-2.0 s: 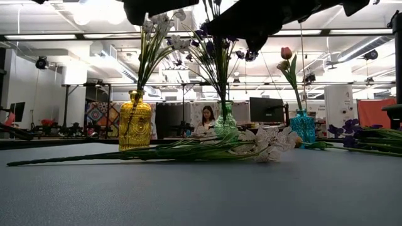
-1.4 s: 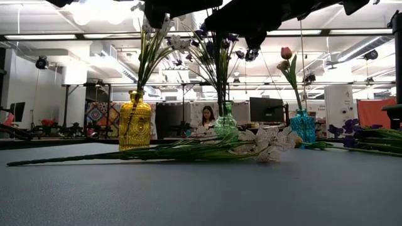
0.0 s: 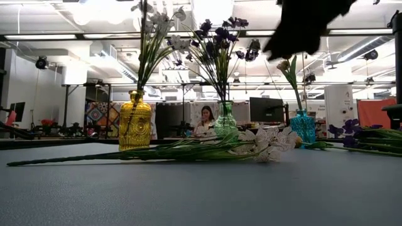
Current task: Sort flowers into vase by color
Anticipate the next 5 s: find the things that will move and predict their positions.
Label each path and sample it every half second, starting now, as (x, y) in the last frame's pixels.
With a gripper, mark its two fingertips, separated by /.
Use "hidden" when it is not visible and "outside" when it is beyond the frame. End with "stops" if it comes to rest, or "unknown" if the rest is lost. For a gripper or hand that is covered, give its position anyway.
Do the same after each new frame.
white flower bunch: (144, 18) (139, 19) (135, 21) (132, 22) (138, 21) (144, 20) (136, 25) (133, 28) (134, 30) (133, 32) (133, 33)
robot's left gripper: outside outside outside outside outside outside (144, 6)/(144, 6) (140, 13)/(140, 12) (141, 16)/(141, 16) (141, 19)/(141, 19) (140, 24)/(140, 24)
robot's right gripper: (263, 51)/(267, 59) (273, 85)/(281, 87) (265, 79)/(272, 82) (267, 84)/(274, 88) (267, 86)/(275, 89) (266, 85)/(274, 88) (264, 84)/(272, 87) (259, 86)/(267, 89) (258, 93)/(266, 96) stops

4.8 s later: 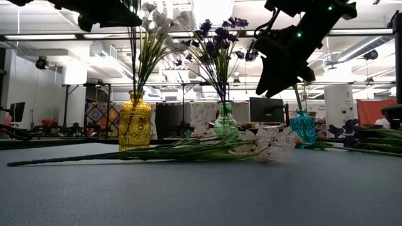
white flower bunch: (133, 33) (133, 34) (133, 36) (132, 37) (131, 40) (130, 42) (129, 46) (128, 49) stops
robot's left gripper: (140, 22)/(141, 22) (140, 24)/(141, 24) (137, 29)/(141, 26) (135, 31)/(141, 27) (137, 26)/(142, 23) (138, 33)/(141, 30) (135, 45)/(141, 41) (124, 46)/(132, 40) (93, 55)/(94, 42) (60, 57)/(57, 39) (53, 75)/(49, 67)
robot's right gripper: (258, 93)/(266, 96) (258, 93)/(266, 96) (258, 93)/(266, 96) (258, 94)/(266, 97) (258, 94)/(266, 97) (258, 94)/(266, 97) (258, 94)/(266, 97) (261, 95)/(268, 99) (298, 103)/(304, 108) (313, 105)/(319, 106) (304, 124)/(314, 123)

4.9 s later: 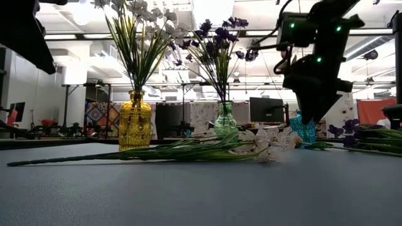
pink tulip: (332, 147) (332, 147) (331, 147) (326, 143) (295, 103) (284, 57) (294, 33) (296, 37) (297, 46) (297, 53) (296, 59)
robot's left gripper: (53, 72)/(49, 63) (47, 79)/(43, 71) (59, 73)/(59, 64) (64, 71)/(65, 61) (67, 69)/(68, 60) (70, 68)/(72, 58) stops
robot's right gripper: (306, 122)/(315, 121) (306, 137)/(316, 135) (307, 152)/(315, 150) (302, 147)/(302, 147) (269, 95)/(269, 96) (268, 37)/(268, 37) (288, 6)/(289, 6) (293, 17)/(294, 17) (292, 26)/(292, 26) (291, 33)/(291, 33) (291, 38)/(291, 38)

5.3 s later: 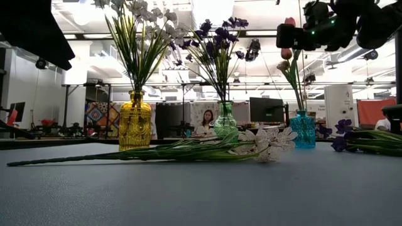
pink tulip: (296, 63) (296, 68) (296, 74) (296, 80) stops
purple flower bunch: (367, 140) (367, 140) (367, 140) (367, 140) (367, 140) (367, 140) (367, 140) (367, 140) (358, 140) (347, 132) (323, 83)
robot's left gripper: (70, 68)/(72, 59) (70, 68)/(72, 59) (70, 68)/(72, 59) (53, 71)/(49, 53) (30, 51)/outside (39, 38)/outside (55, 35)/(21, 14) (53, 44)/(35, 39) (58, 43)/(42, 41) (62, 42)/(48, 41) (63, 42)/(49, 39)
robot's right gripper: (291, 42)/(291, 42) (290, 49)/(296, 49) (289, 55)/(302, 54) (292, 48)/(310, 46) (276, 20)/(282, 34) (286, 62)/(292, 76) (400, 113)/outside outside outside outside (361, 101)/(363, 102)

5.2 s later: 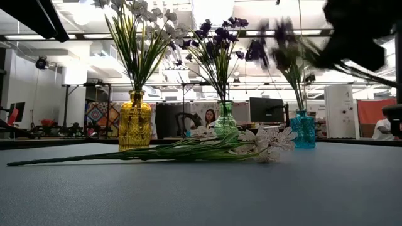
purple flower bunch: (311, 55) (283, 36) (256, 16) (254, 20) (248, 30) (246, 36) (246, 36) (244, 38) (242, 42) (244, 49) (244, 54)
robot's left gripper: (65, 41)/(53, 37) (72, 37)/(62, 33) stops
robot's right gripper: (318, 65)/(319, 67) (270, 3)/(271, 5) outside (252, 15)/(253, 16) (244, 31)/(245, 32) (243, 37)/(244, 38) (243, 38)/(244, 38) (241, 41)/(242, 41) (239, 47)/(240, 47) (237, 52)/(241, 53) (232, 66)/(241, 69)

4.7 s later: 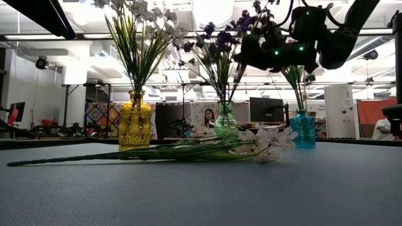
purple flower bunch: (245, 53) (244, 56) (243, 58) (243, 58) (243, 58) (243, 56) (242, 54) (242, 56) (242, 57) (239, 58) (233, 63)
robot's left gripper: (73, 38)/(64, 35) (73, 38)/(64, 35) (74, 39)/(65, 35) (77, 39)/(70, 35) (78, 38)/(72, 35) (79, 38)/(73, 35) (79, 38)/(73, 35) (81, 37)/(76, 33) (82, 36)/(77, 33) (85, 37)/(81, 34) (85, 37)/(81, 34)
robot's right gripper: (235, 57)/(241, 59) (232, 75)/(243, 77) (238, 90)/(250, 92) (240, 62)/(251, 65) (240, 55)/(248, 58) (243, 53)/(245, 54) (243, 50)/(245, 51) (245, 52)/(246, 52) (245, 52)/(246, 52) (243, 48)/(244, 49) (233, 60)/(234, 60)

